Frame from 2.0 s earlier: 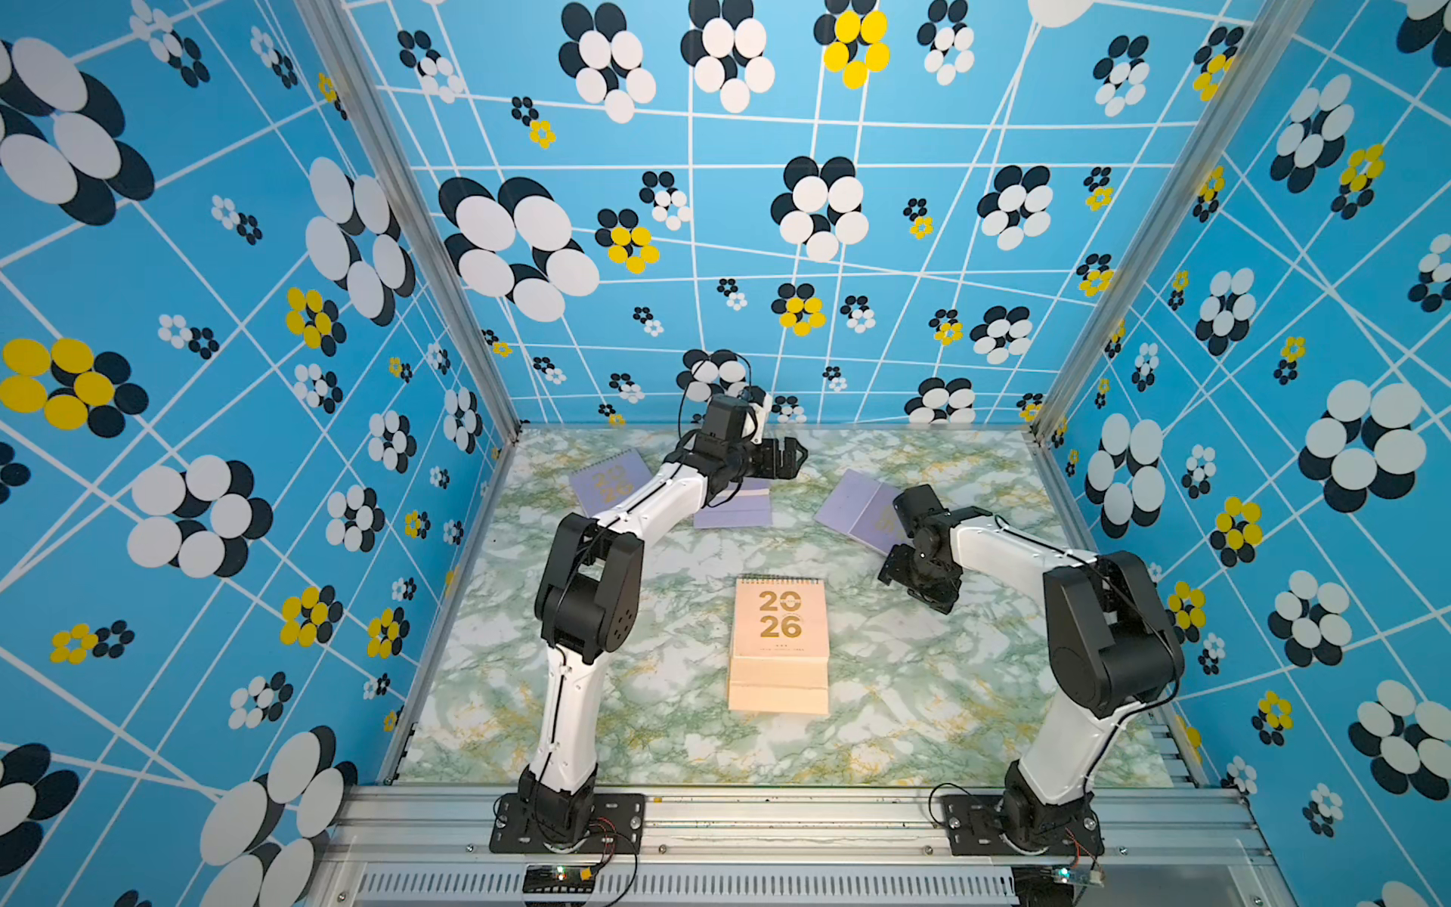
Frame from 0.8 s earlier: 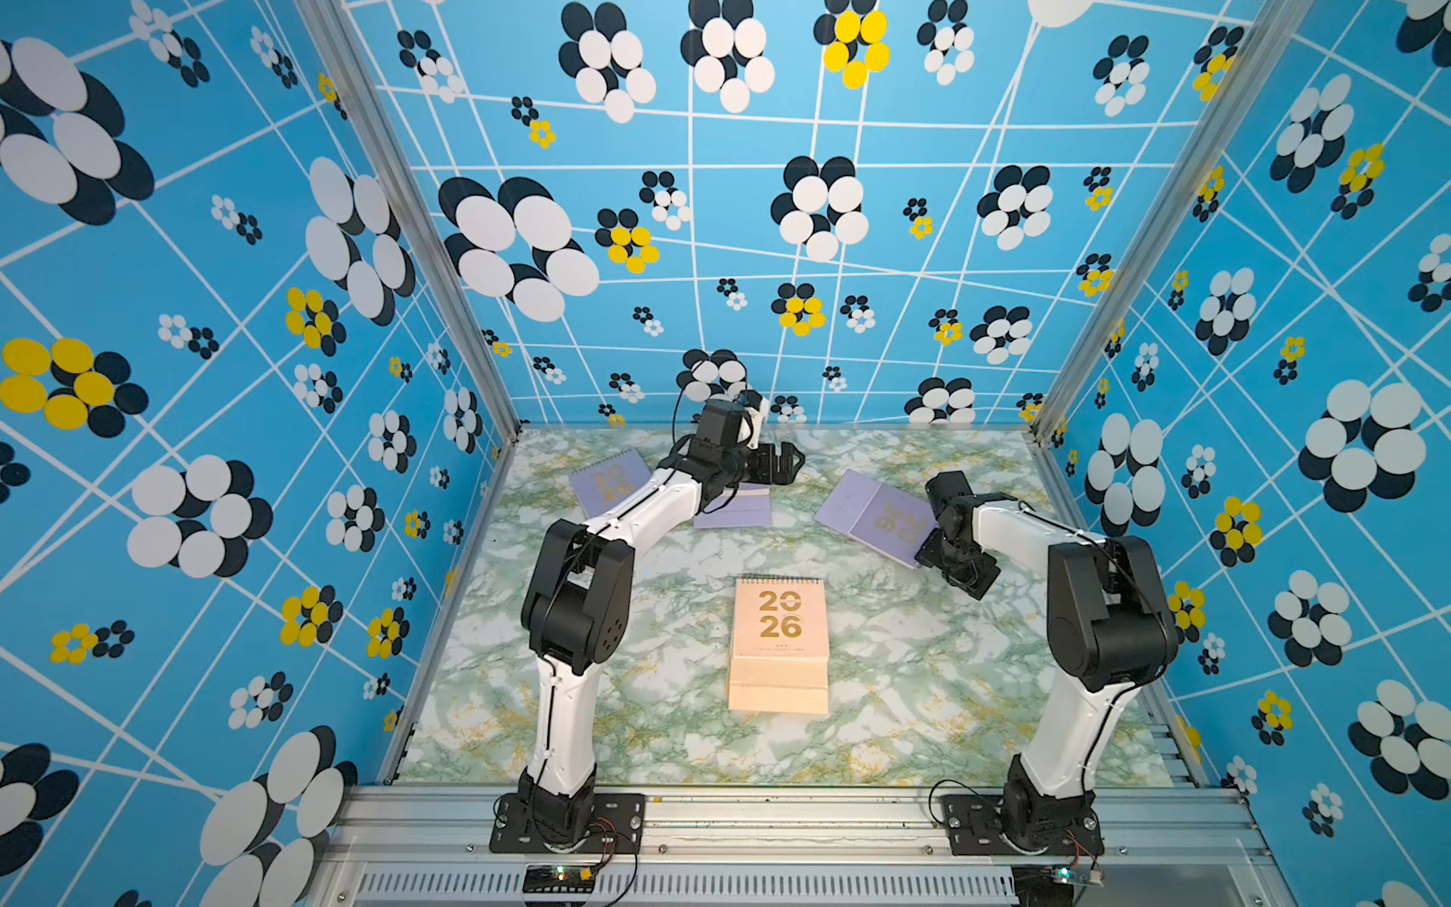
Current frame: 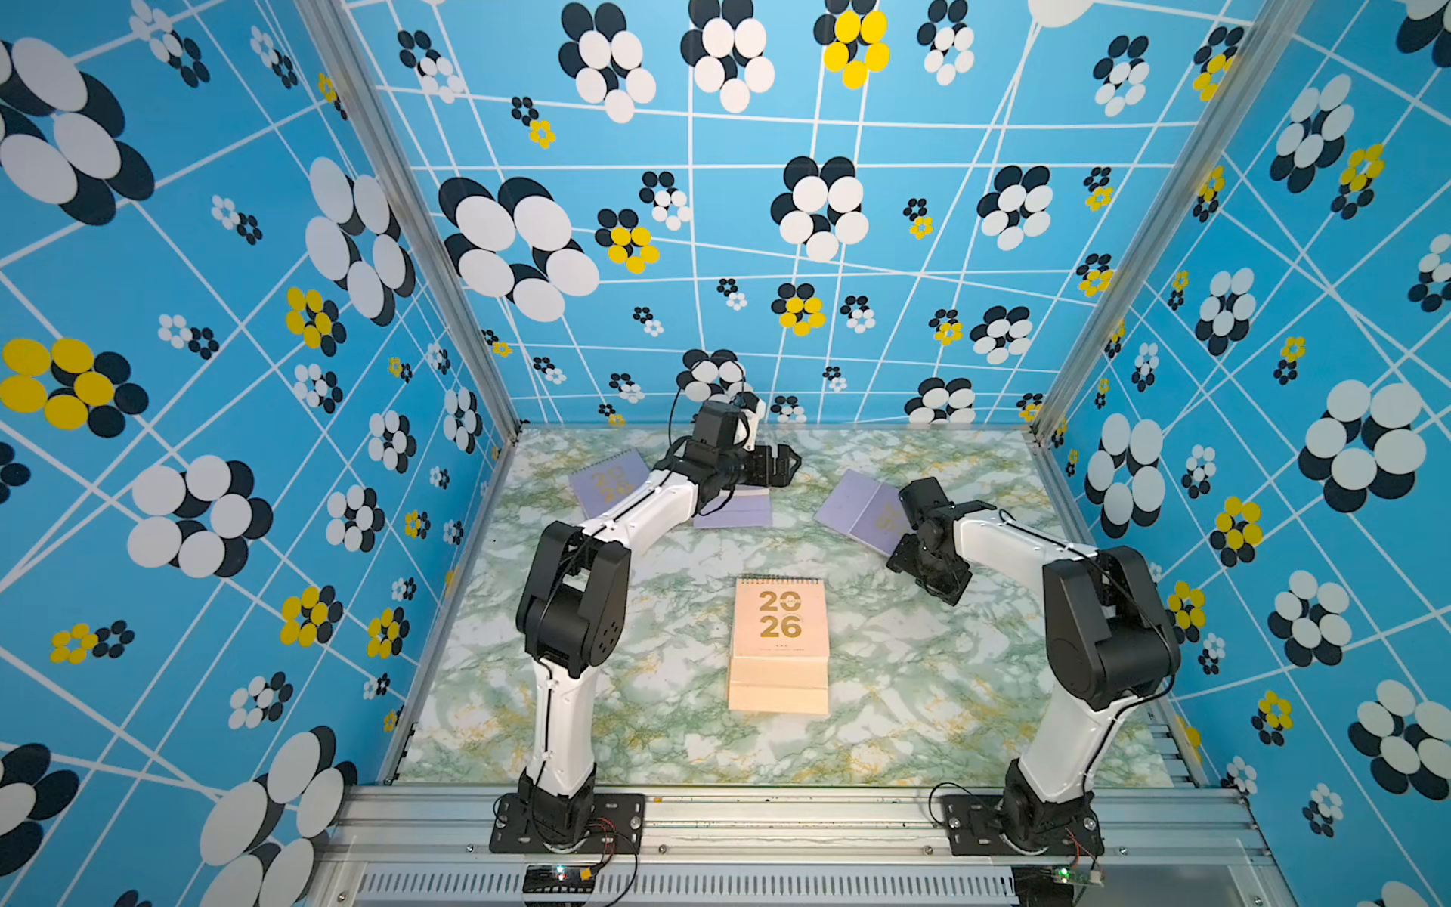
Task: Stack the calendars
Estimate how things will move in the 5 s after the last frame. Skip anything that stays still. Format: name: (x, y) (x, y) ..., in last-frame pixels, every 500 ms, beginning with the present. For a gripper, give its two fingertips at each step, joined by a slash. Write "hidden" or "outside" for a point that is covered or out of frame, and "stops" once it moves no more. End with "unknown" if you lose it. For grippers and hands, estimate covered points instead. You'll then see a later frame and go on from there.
robot's left gripper: (756, 458)/(800, 461) (752, 455)/(796, 457) (750, 455)/(794, 457) (751, 456)/(794, 458) (740, 453)/(786, 456) (726, 468)/(773, 472) (716, 475)/(766, 479) (715, 479)/(764, 483) stops
robot's right gripper: (903, 570)/(943, 594) (908, 567)/(947, 591) (935, 551)/(972, 577) (944, 521)/(980, 545) (896, 435)/(934, 453) (875, 452)/(911, 468) (872, 456)/(907, 473) (879, 467)/(913, 485) (889, 477)/(924, 496) (904, 494)/(940, 514) (929, 499)/(964, 521)

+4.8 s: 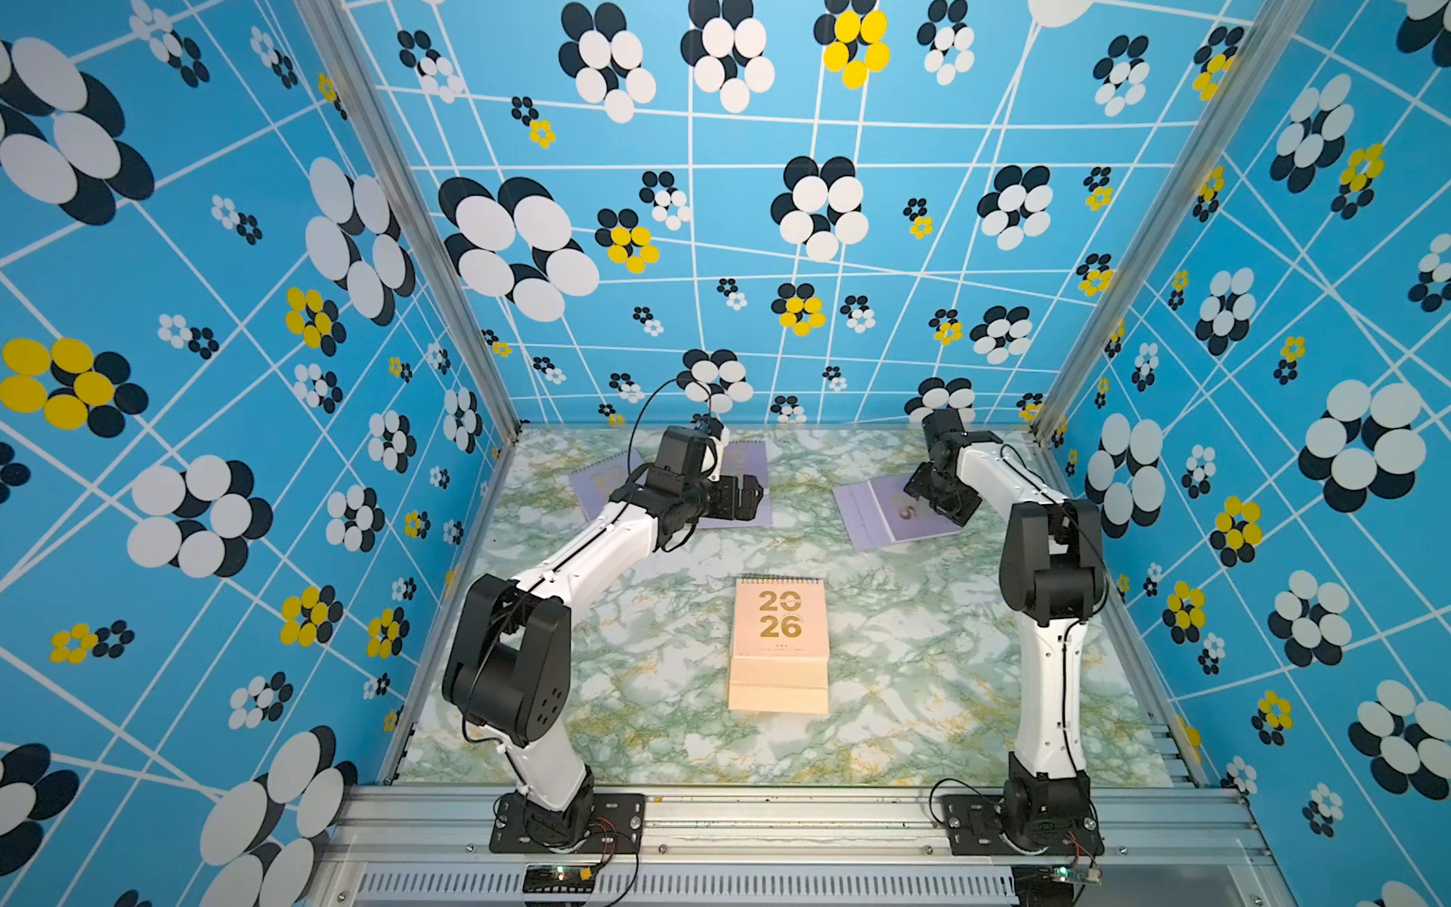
robot's left gripper: (712, 489)/(761, 493) (712, 486)/(761, 490) (716, 483)/(765, 487) (716, 482)/(765, 487) (716, 484)/(765, 488) (718, 478)/(767, 483) (747, 473)/(793, 479) (794, 491)/(836, 499) (802, 505)/(843, 510) stops
robot's right gripper: (920, 497)/(956, 519) (935, 509)/(971, 531) (956, 520)/(993, 545) (945, 499)/(979, 523) (936, 483)/(967, 504) (903, 485)/(937, 496) (890, 490)/(926, 498) (910, 491)/(948, 510) (897, 531)/(931, 556) stops

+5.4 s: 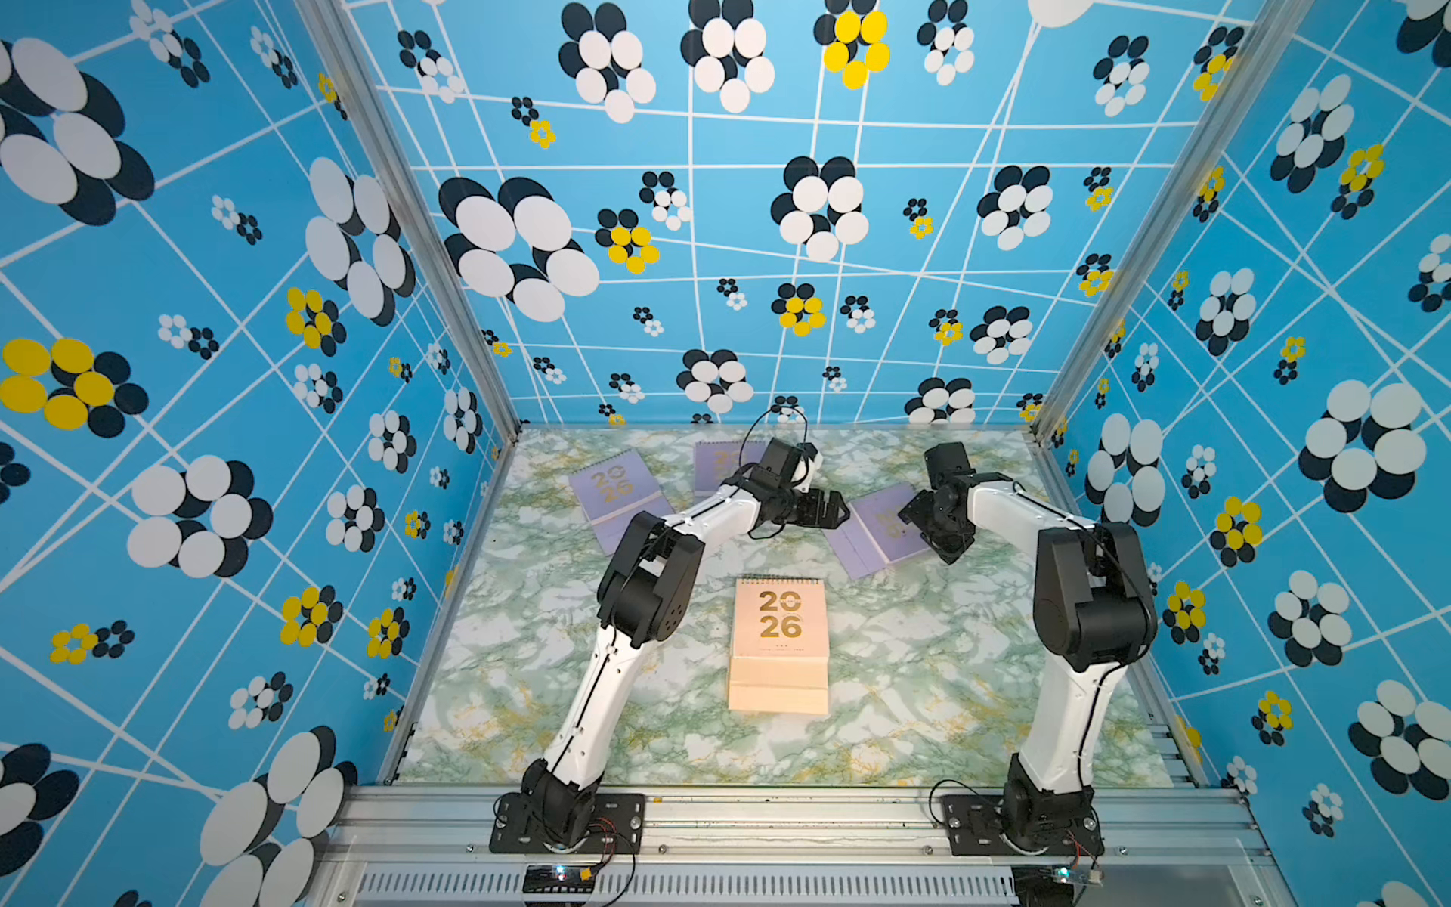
robot's left gripper: (809, 512)/(849, 515) (809, 513)/(849, 515) (815, 515)/(855, 516) (827, 528)/(867, 530) (839, 542)/(881, 547) (831, 513)/(874, 519) (830, 522)/(873, 527) (834, 522)/(877, 526) (837, 528)/(878, 531) (841, 547)/(882, 550) (839, 553)/(881, 557)
robot's right gripper: (910, 522)/(940, 551) (921, 516)/(950, 545) (914, 492)/(942, 520) (896, 477)/(923, 502) (890, 474)/(920, 496) (896, 501)/(928, 521) (895, 515)/(925, 534) (891, 521)/(920, 538) (888, 528)/(917, 545) (893, 545)/(923, 562) (902, 544)/(933, 562)

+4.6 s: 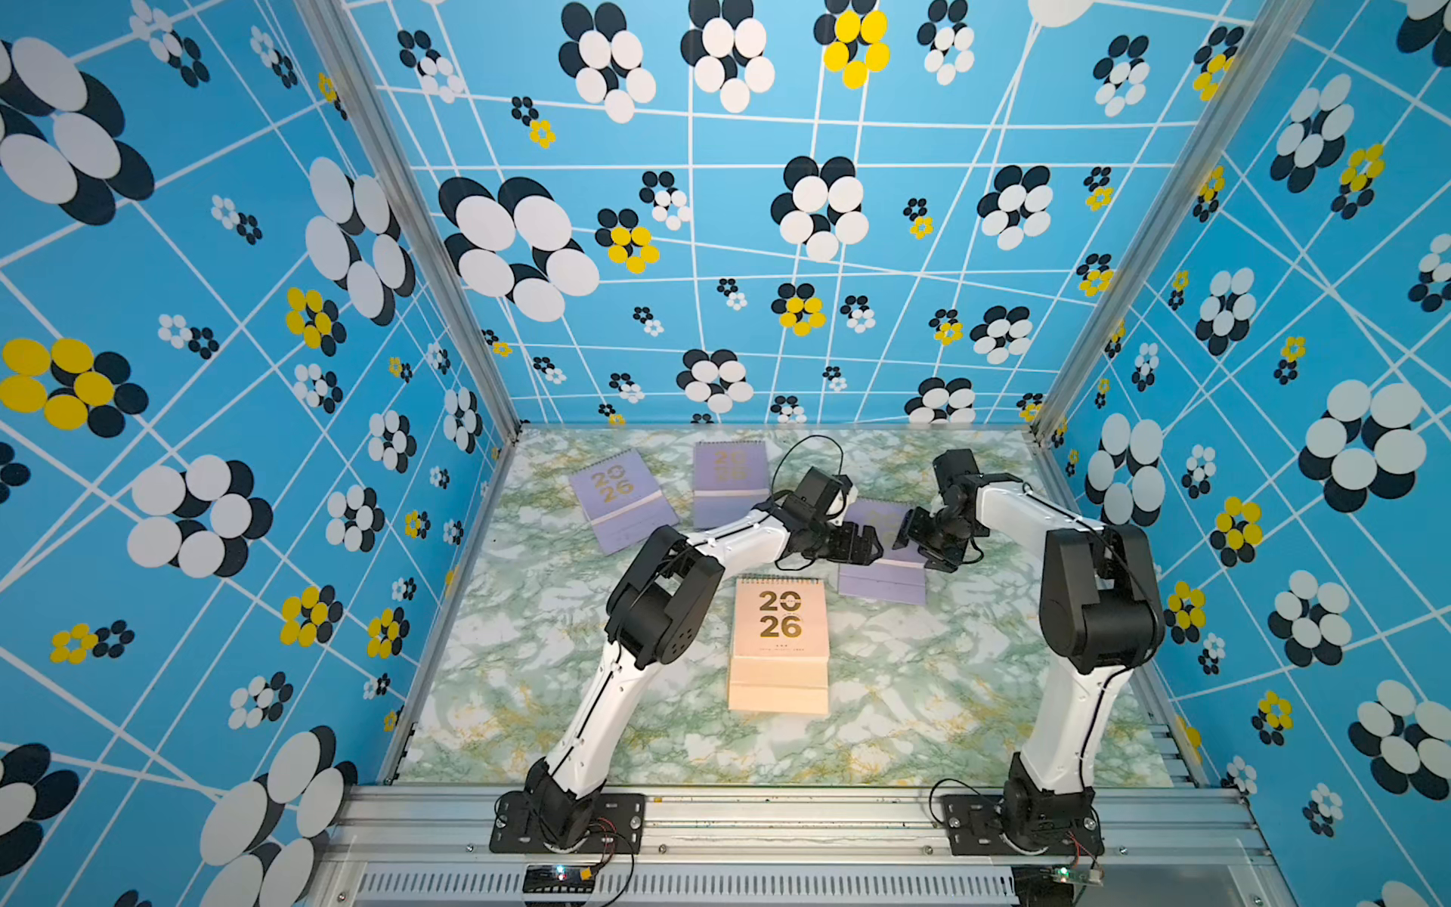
robot's left gripper: (841, 551)/(883, 554) (837, 550)/(880, 555) (840, 542)/(883, 547) (841, 540)/(883, 545) (836, 536)/(877, 538) (832, 533)/(872, 535) (833, 532)/(872, 534) (832, 531)/(871, 531) (833, 529)/(871, 527) (849, 529)/(884, 528) (856, 526)/(889, 525)
robot's right gripper: (895, 547)/(925, 564) (902, 540)/(933, 558) (898, 539)/(928, 555) (892, 535)/(921, 552) (888, 534)/(914, 551) (887, 530)/(909, 546) (889, 522)/(908, 536) (891, 522)/(906, 534) (895, 520)/(905, 529) (888, 516)/(900, 527) (891, 521)/(895, 524)

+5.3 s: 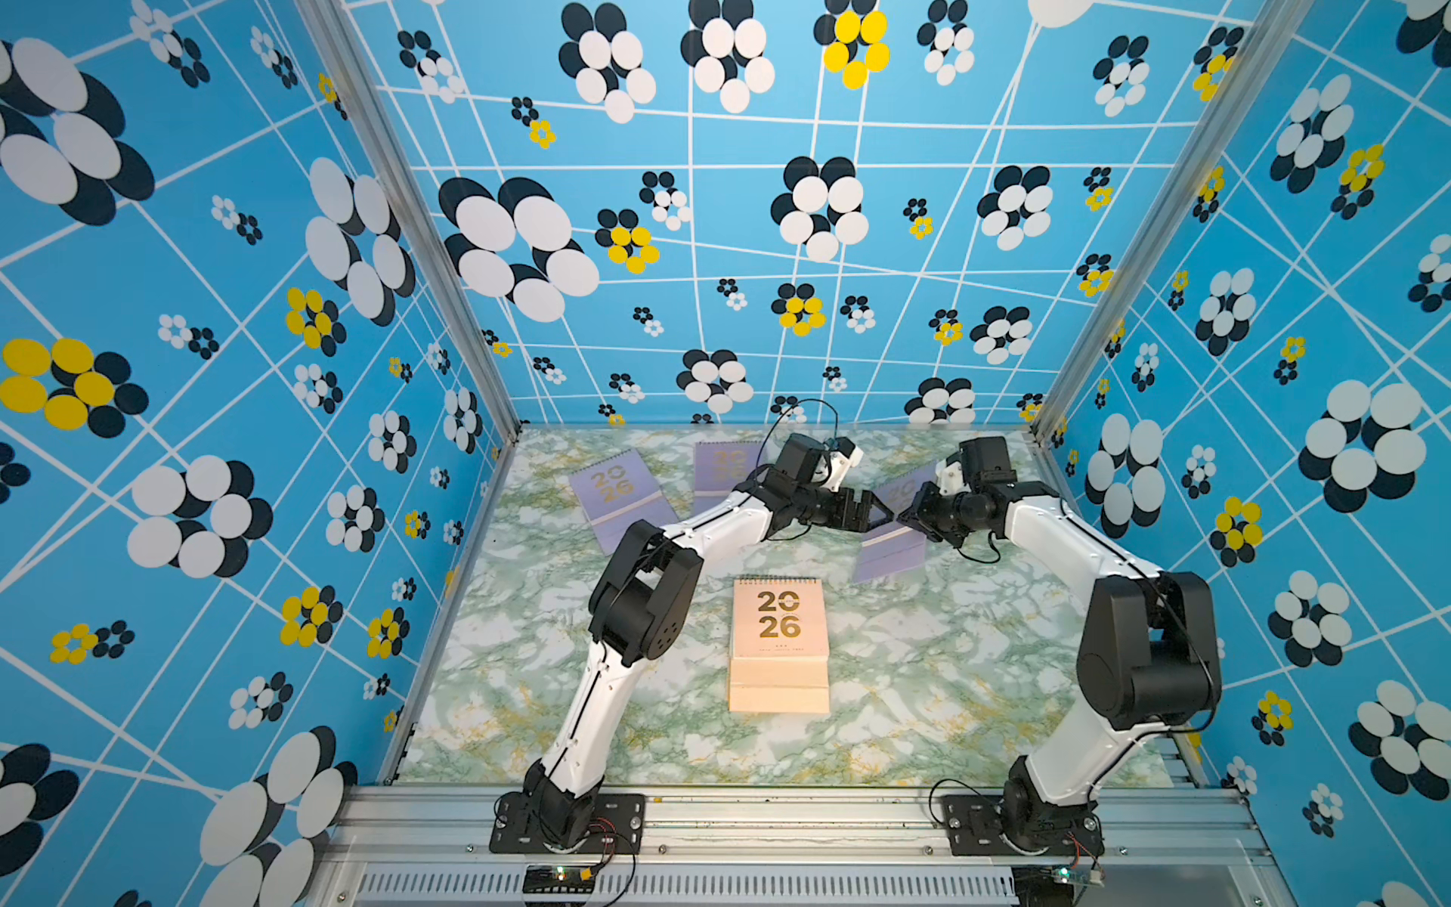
purple 2026 desk calendar: (893, 522) (844, 527) (793, 573) (773, 610) (776, 618) stops
robot's left gripper: (858, 513)/(892, 516) (776, 489)/(816, 495) (725, 507)/(768, 517) (716, 536)/(756, 548) (721, 538)/(759, 550) (725, 539)/(763, 552) (735, 544)/(772, 557) (743, 549)/(779, 563) (759, 558)/(794, 574) stops
robot's right gripper: (899, 518)/(903, 521) (853, 509)/(857, 511) (790, 571)/(794, 572) (776, 606)/(780, 607) (781, 617)/(785, 619) stops

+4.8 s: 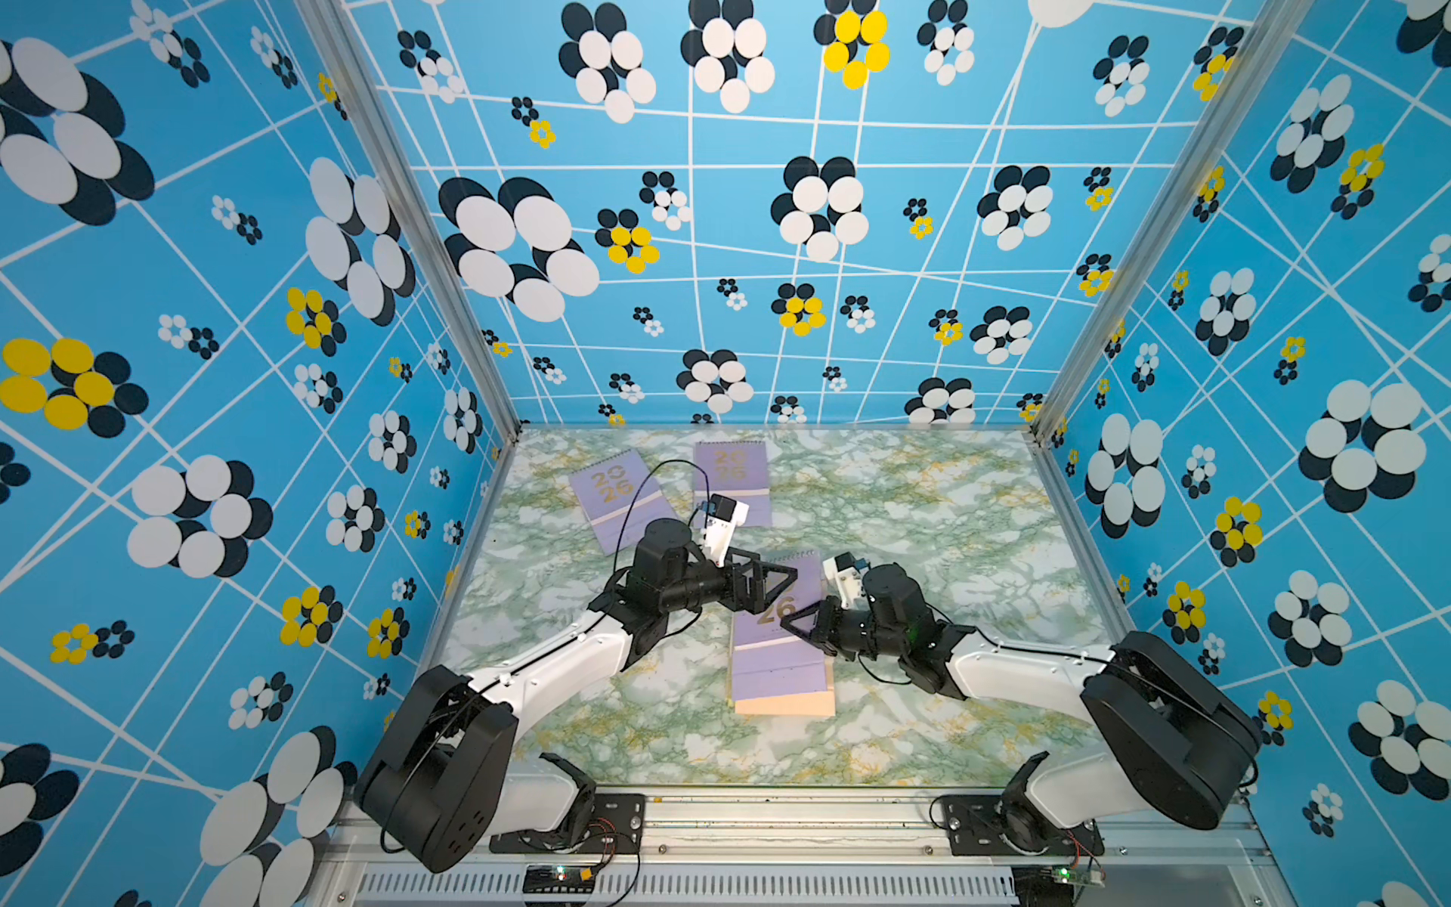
robot's left gripper: (761, 560)/(796, 575) (761, 560)/(796, 575) (764, 562)/(799, 576) (771, 567)/(805, 580) (772, 567)/(806, 580) (764, 570)/(800, 583) (739, 554)/(779, 565) (724, 544)/(765, 553) stops
robot's right gripper: (782, 622)/(785, 625) (794, 616)/(796, 618) (792, 624)/(795, 627) (800, 635)/(813, 644) (803, 634)/(824, 645) (812, 633)/(838, 646) (814, 639)/(852, 655) (795, 632)/(838, 649) (785, 628)/(829, 644) stops

